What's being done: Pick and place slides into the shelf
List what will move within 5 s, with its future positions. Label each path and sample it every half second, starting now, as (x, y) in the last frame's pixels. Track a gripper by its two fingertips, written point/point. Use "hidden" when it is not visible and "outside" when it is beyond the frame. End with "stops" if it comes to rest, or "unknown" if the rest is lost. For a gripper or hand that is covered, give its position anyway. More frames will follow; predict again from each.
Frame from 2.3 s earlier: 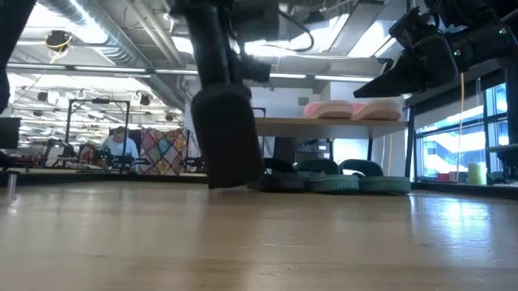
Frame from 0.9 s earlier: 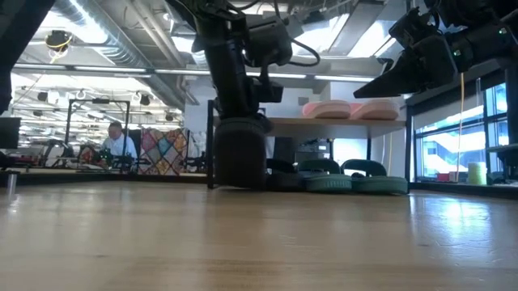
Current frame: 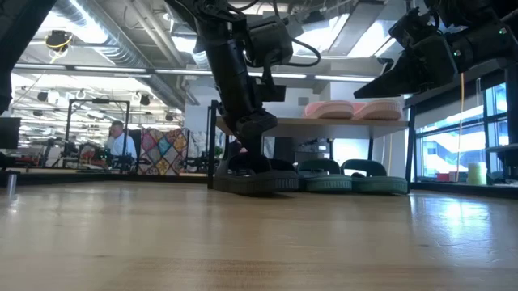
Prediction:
robot's left gripper: (254, 152)/(259, 158) (248, 154)/(248, 161) (252, 159)/(252, 165) (250, 157)/(251, 163) (252, 146)/(253, 151) (261, 137)/(258, 131) (264, 154)/(263, 154) (246, 174)/(246, 177) (239, 180)/(240, 186) (240, 176)/(242, 182) (242, 173)/(244, 179)

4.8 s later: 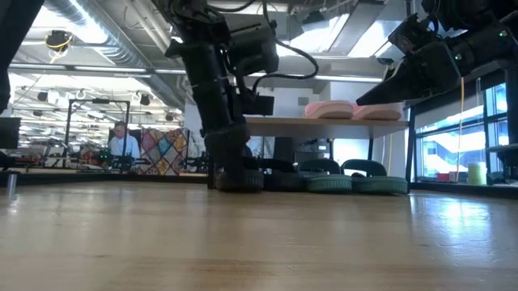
robot's left gripper: (239, 175)/(241, 181) (251, 169)/(253, 175) (248, 166)/(250, 173) (251, 165)/(252, 173) (249, 160)/(250, 169) (238, 111)/(241, 111) (217, 65)/(221, 58) (176, 70)/(178, 62) (153, 72)/(154, 64) (138, 77)/(140, 70) (139, 91)/(141, 84)
robot's right gripper: (360, 102)/(356, 103) (360, 102)/(356, 103) (360, 102)/(356, 103) (360, 102)/(356, 103) (361, 103)/(357, 104) (361, 103)/(357, 105) (359, 98)/(355, 101) (374, 70)/(369, 80) (386, 54)/(380, 65) (399, 52)/(395, 63) (403, 63)/(398, 74)

